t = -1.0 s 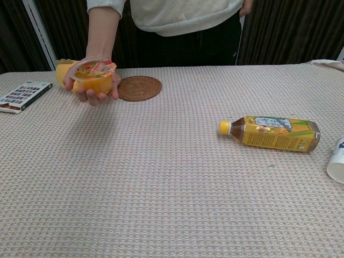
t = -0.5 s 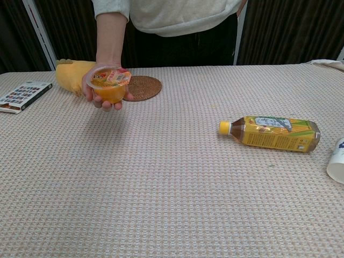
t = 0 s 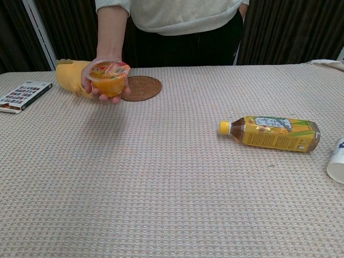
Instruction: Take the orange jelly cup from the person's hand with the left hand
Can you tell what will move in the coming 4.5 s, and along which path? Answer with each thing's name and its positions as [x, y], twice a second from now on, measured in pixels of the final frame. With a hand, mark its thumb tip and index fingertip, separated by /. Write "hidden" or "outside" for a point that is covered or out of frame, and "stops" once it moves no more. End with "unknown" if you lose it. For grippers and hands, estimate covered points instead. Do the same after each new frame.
orange jelly cup: [108, 78] [103, 83] [102, 84] [102, 83] [107, 81] [99, 75] [74, 67] [56, 119] [51, 150] [54, 153]
human hand: [88, 91]/[95, 93] [81, 97]/[91, 103] [78, 98]/[88, 105] [78, 97]/[86, 104] [80, 97]/[94, 107] [79, 97]/[98, 108] [76, 97]/[97, 108] [77, 96]/[97, 112] [75, 98]/[97, 113] [76, 98]/[97, 115]
left robot hand: outside outside [28, 73]/[76, 23] [86, 97]/[126, 60] [98, 97]/[126, 72] [95, 88]/[116, 67] [69, 84]/[94, 60] [52, 135]/[75, 112] [41, 166]/[75, 137] [10, 145]/[50, 87]

